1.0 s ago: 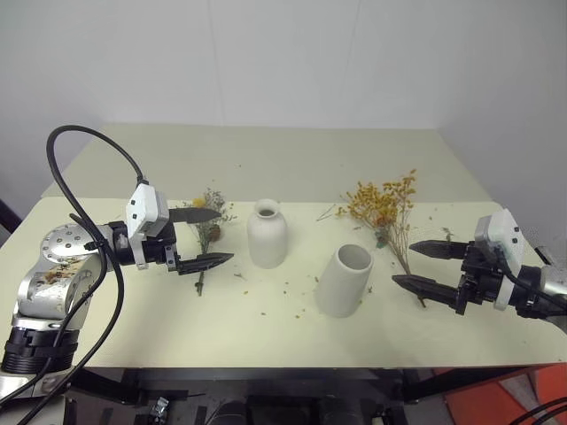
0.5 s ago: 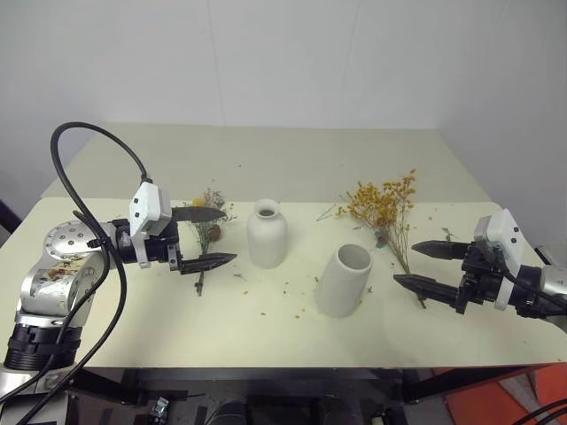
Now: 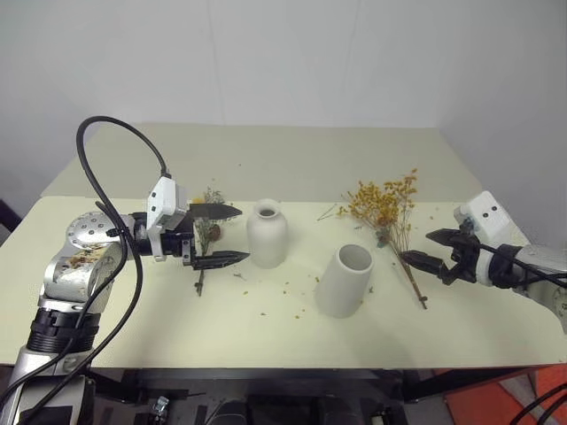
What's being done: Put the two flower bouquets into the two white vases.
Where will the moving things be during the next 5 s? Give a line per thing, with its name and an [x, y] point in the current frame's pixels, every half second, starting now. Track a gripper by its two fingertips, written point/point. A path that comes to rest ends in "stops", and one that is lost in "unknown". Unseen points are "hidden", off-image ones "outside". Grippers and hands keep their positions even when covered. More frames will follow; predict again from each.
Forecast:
green bouquet with yellow ball flower and pine cone: [206, 231] [206, 231] [206, 231] [206, 231] [205, 218] [200, 151] [196, 84] [217, 54] [244, 78] [272, 101] [283, 172]
left gripper: [243, 212]/[251, 254] [236, 196]/[249, 229] [186, 212]/[209, 221] [179, 240]/[202, 251] [190, 250]/[220, 255] [201, 197]/[221, 201] [213, 144]/[222, 147] [236, 123]/[241, 126] [252, 150]/[258, 153] [269, 177]/[274, 180] [255, 183]/[273, 205]
right gripper: [425, 236]/[399, 255] [416, 219]/[388, 238] [402, 205]/[379, 231] [372, 186]/[358, 220] [359, 189]/[347, 223] [357, 189]/[345, 223] [356, 189]/[344, 222] [352, 189]/[339, 221] stops

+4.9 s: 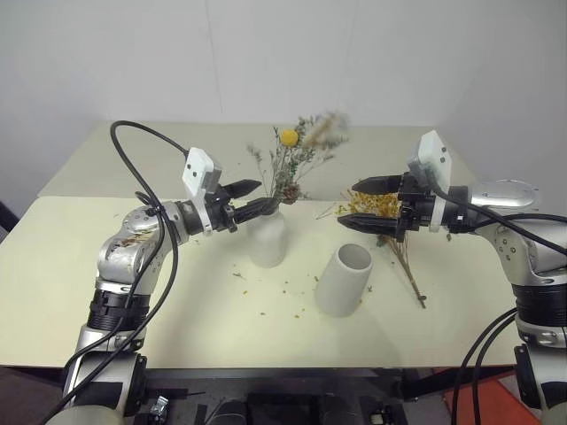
green bouquet with yellow ball flower and pine cone: [286, 171] [271, 174] [260, 171] [253, 171] stops
yellow dried flower bouquet: [387, 224] [387, 224] [387, 224] [387, 224] [387, 224] [380, 217] [455, 88] [416, 88] [385, 122] [353, 156] [333, 180]
left gripper: [261, 183]/[279, 201] [229, 183]/[248, 219] [291, 202]/[296, 247] [310, 220]/[311, 263] [314, 223]/[315, 265] [313, 222]/[315, 264] [309, 222]/[311, 263] [312, 228]/[312, 269] [313, 228]/[312, 269] [315, 228]/[313, 269] [291, 216]/[293, 257]
right gripper: [351, 188]/[337, 219] [355, 190]/[340, 221] [402, 188]/[380, 216] [424, 223]/[396, 237] [409, 252]/[384, 261] [392, 249]/[385, 254] [406, 154]/[400, 157] [357, 166]/[351, 168] [348, 189]/[338, 197] [339, 212]/[326, 226] [366, 218]/[348, 239]

